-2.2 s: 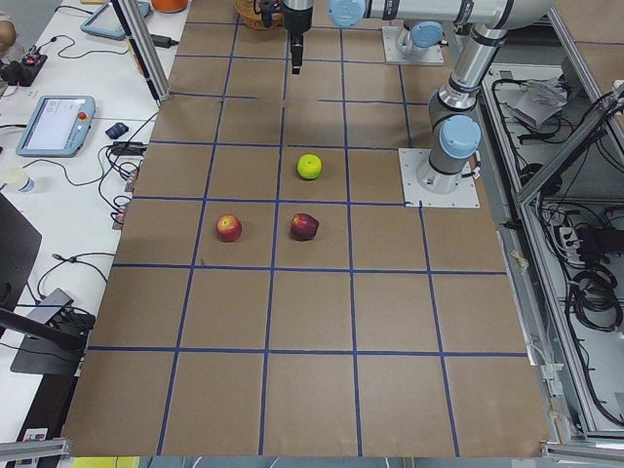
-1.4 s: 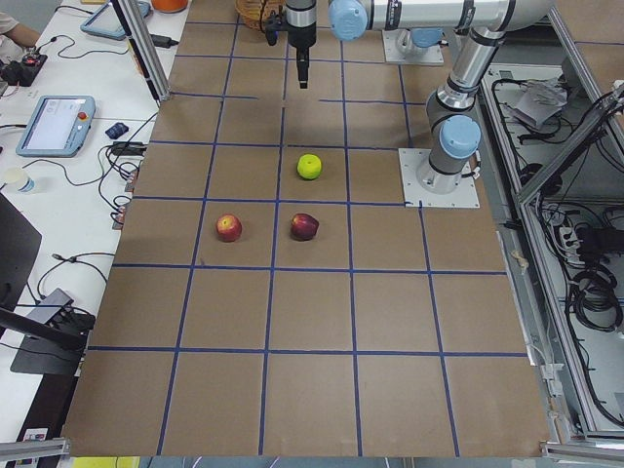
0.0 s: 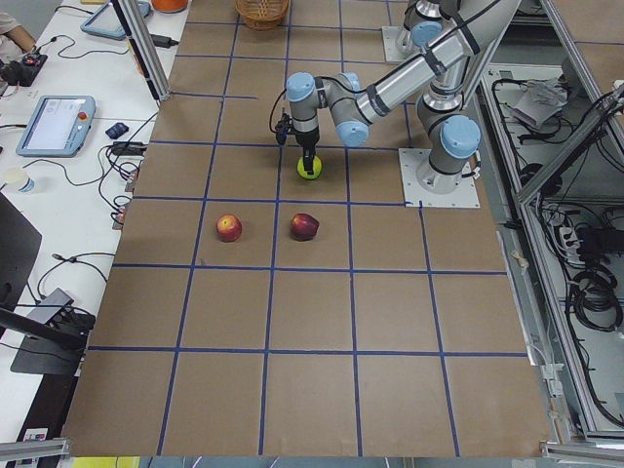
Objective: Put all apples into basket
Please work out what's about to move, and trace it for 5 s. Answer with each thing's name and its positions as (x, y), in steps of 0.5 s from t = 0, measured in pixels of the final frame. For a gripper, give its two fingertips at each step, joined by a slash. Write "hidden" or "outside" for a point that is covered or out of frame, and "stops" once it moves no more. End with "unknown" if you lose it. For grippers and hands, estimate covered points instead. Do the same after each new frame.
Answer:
green apple: (309, 167) (301, 162) (293, 154) (288, 124) (282, 94) (282, 93) hidden hidden hidden (282, 94) (282, 94)
robot's left gripper: (311, 174)/(313, 155) (310, 177)/(311, 159) (295, 163)/(294, 147) (290, 123)/(285, 108) (287, 101)/(282, 88) (286, 97)/(280, 81) (278, 102)/(275, 85) (283, 125)/(284, 107) (294, 167)/(300, 148) (294, 210)/(302, 188) (297, 231)/(305, 209)
robot's right gripper: outside (310, 0)/outside (310, 0)/outside (310, 0)/outside (310, 1)/outside (310, 1)/outside (310, 5)/outside (293, 34)/(297, 22) (285, 62)/(291, 48) (278, 83)/(285, 69) (279, 93)/(285, 79)

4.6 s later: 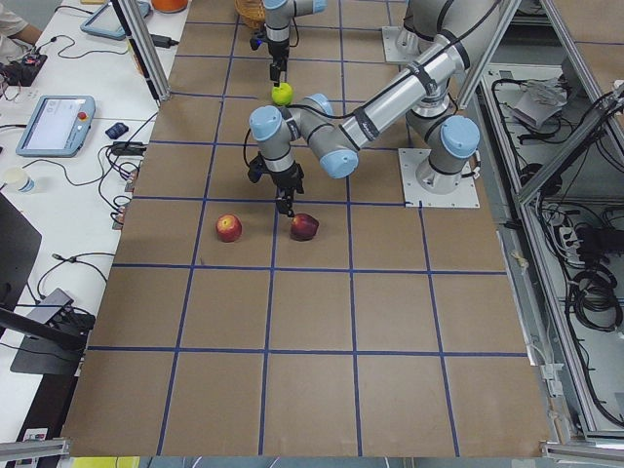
dark red apple: (304, 227) (304, 227) (300, 215) (295, 202) (291, 185) (285, 150) (284, 122) (287, 100) (289, 92) stops
robot's left gripper: (293, 216)/(301, 194) (298, 234)/(306, 211) (303, 238)/(310, 215) (301, 233)/(306, 213) (290, 195)/(293, 177) (286, 158)/(284, 142) (289, 127)/(284, 111) (292, 104)/(286, 89) (295, 97)/(287, 81) (281, 96)/(273, 77) (264, 122)/(263, 103)
robot's right gripper: (278, 88)/(285, 73) (279, 95)/(285, 81) (281, 100)/(286, 85) (279, 99)/(284, 84) (281, 100)/(286, 86) (284, 97)/(287, 83) (280, 44)/(283, 31) outside outside outside outside

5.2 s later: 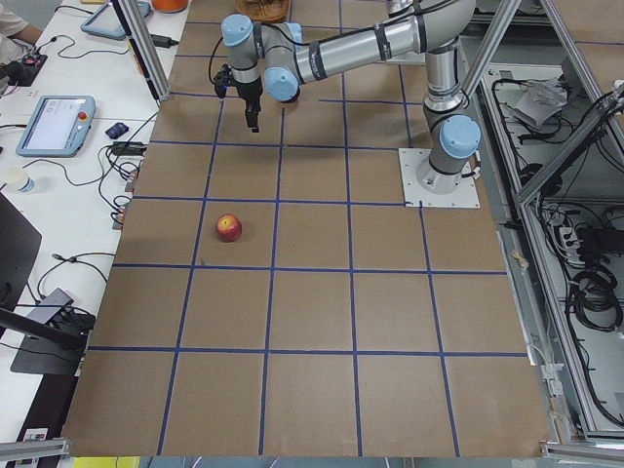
red-yellow apple: (229, 228) (229, 228) (229, 228) (229, 228) (228, 230) (229, 222) (239, 193) (255, 158) (268, 133) (282, 107) (288, 96)
robot's left gripper: (256, 133)/(258, 114) (229, 176)/(238, 156) (217, 217)/(229, 196) (222, 239)/(233, 217) (224, 244)/(235, 221) (225, 236)/(234, 217) (235, 202)/(243, 184) (253, 166)/(257, 149) (271, 135)/(272, 119) (286, 119)/(284, 104) (289, 103)/(287, 89)
robot's right gripper: outside outside (269, 9)/outside (281, 47)/(281, 34) (283, 73)/(281, 60) (286, 88)/(283, 75) (287, 93)/(284, 80) (288, 97)/(285, 84) (286, 93)/(283, 81) (279, 41)/(278, 29) outside

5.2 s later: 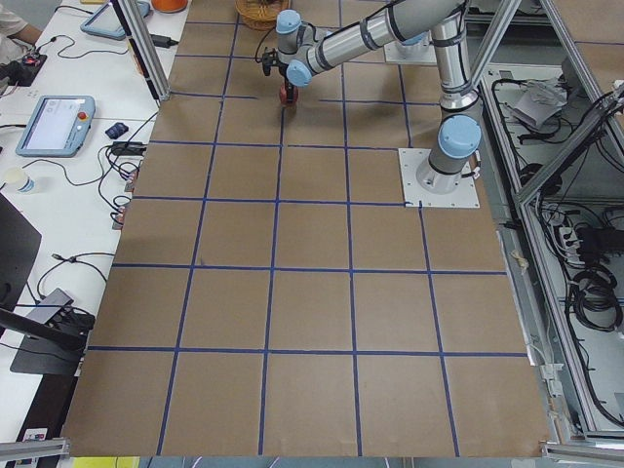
robot's left gripper: (290, 103)/(289, 90) (287, 98)/(287, 81) (287, 87)/(289, 70) (306, 85)/(310, 67) (307, 82)/(308, 63) (302, 77)/(303, 58) stops
robot's right gripper: outside outside (269, 3)/outside outside (270, 0)/outside (273, 35)/(280, 22) (279, 71)/(286, 56) (282, 88)/(289, 73) (285, 98)/(292, 83) (285, 99)/(292, 85) (278, 87)/(285, 76)

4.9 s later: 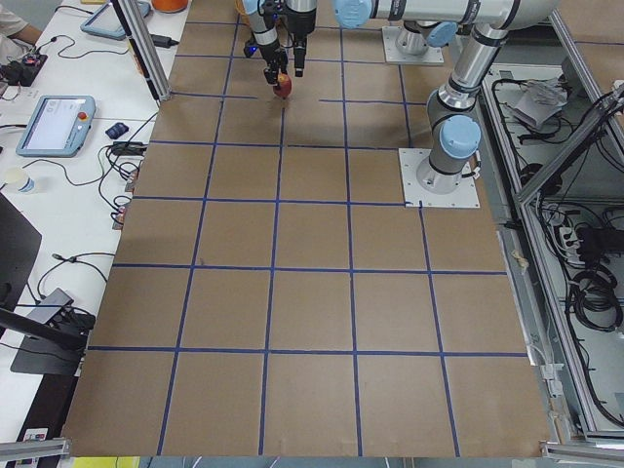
robot's right gripper: (280, 92)/(287, 81) (268, 39)/(276, 29) (269, 2)/outside (266, 5)/outside (265, 11)/(268, 2) (264, 7)/outside outside outside outside outside outside

